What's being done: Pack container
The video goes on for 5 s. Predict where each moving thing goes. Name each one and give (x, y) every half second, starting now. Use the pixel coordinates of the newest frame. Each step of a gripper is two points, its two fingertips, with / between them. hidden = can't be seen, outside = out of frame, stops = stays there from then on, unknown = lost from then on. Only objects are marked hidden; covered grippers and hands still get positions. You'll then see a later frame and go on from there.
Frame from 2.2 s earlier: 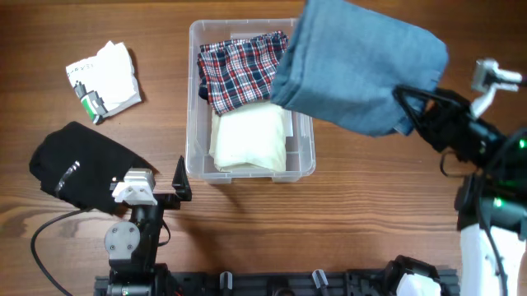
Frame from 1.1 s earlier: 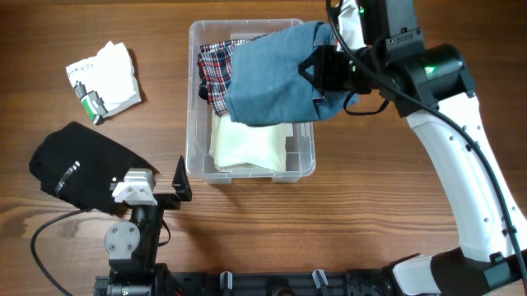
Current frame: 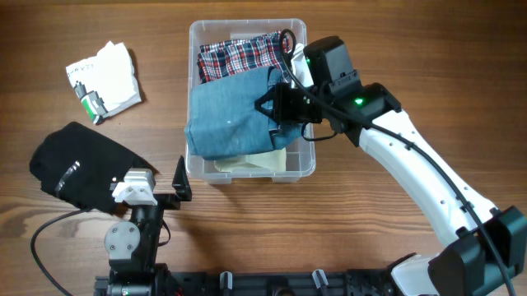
folded blue jeans: (240, 113) (244, 122) (247, 128) stops
robot's left gripper: (137, 156)/(181, 158) (137, 156)/(181, 157) (137, 156)/(181, 158) (137, 156)/(181, 158) (137, 156)/(181, 158) (137, 156)/(181, 158) (137, 156)/(181, 158) (137, 156)/(181, 157) (137, 156)/(181, 158) (174, 156)/(209, 169) (123, 158)/(162, 141)
robot's right gripper: (258, 105)/(265, 106) (258, 114)/(266, 116) (260, 113)/(287, 114) (278, 74)/(284, 73) (255, 116)/(255, 116) (259, 126)/(259, 126) (264, 98)/(265, 98) (386, 69)/(433, 83) (399, 68)/(446, 84) stops

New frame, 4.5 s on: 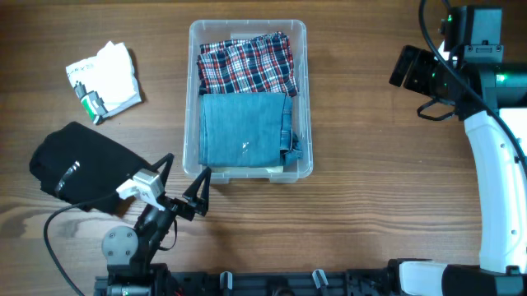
robot's left gripper: (173, 155)/(208, 168) (124, 160)/(163, 144) (108, 160)/(141, 131) (55, 208)/(72, 164) (66, 206)/(83, 166) (70, 204)/(87, 167) (73, 205)/(90, 168) (80, 207)/(97, 171) (83, 203)/(96, 173) (83, 202)/(97, 172) (91, 187)/(92, 184)

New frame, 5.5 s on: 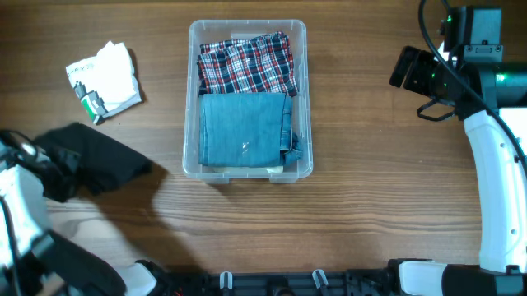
folded black garment: (88, 160) (100, 77) (220, 84) (249, 107) (244, 115) (242, 117) stops
robot's left gripper: (87, 170)/(87, 168) (107, 94)/(108, 92) (239, 96)/(241, 96) (238, 118)/(240, 117) (221, 129)/(242, 123) (210, 126)/(243, 119) (198, 95)/(237, 86) (242, 93)/(242, 93) (236, 111)/(236, 111) (231, 103)/(232, 103) (220, 131)/(220, 131)

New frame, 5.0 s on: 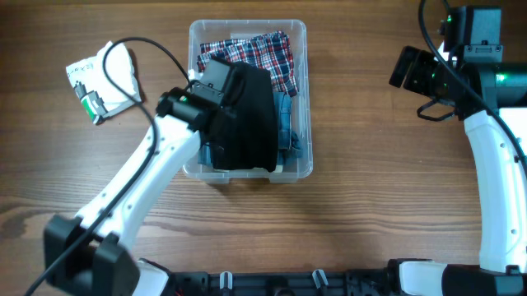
robot's left gripper: (220, 127)/(220, 127) (218, 147)/(218, 147) (224, 93)/(224, 93) (238, 98)/(238, 98) (230, 85)/(232, 84) (113, 84)/(135, 64) (87, 111)/(107, 76) (78, 111)/(96, 80) (84, 111)/(103, 84) (85, 110)/(105, 84) (91, 107)/(107, 87)

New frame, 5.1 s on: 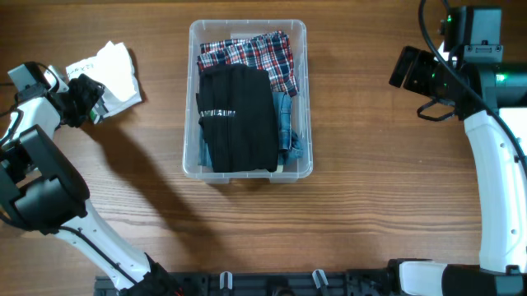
white garment with green tag: (105, 81) (107, 80) (107, 80) (105, 65) (157, 25) (228, 21) (282, 43) (270, 51) (265, 52) (260, 52) (259, 53)
robot's left gripper: (92, 107)/(108, 87) (96, 106)/(107, 93) (102, 101)/(103, 100) (90, 74)/(91, 73) (133, 11)/(134, 10) (250, 17)/(252, 17) (275, 43)/(277, 42) (251, 59)/(253, 58) (239, 68)/(241, 67) (221, 70)/(244, 63) (211, 45)/(225, 40)

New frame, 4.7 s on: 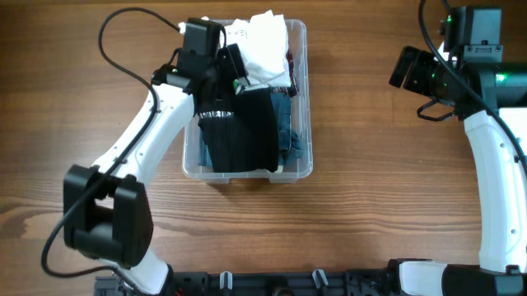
white garment with green tag: (259, 53) (259, 53) (259, 53) (259, 53) (259, 54) (260, 59) stops
robot's left gripper: (209, 66)/(240, 57) (230, 30)/(230, 30) (255, 42)/(255, 42) (263, 19)/(263, 19) (265, 73)/(265, 73) (264, 81)/(264, 81) (265, 77)/(265, 77) (271, 23)/(271, 23) (275, 51)/(275, 51) (263, 25)/(263, 25) (243, 61)/(244, 61)

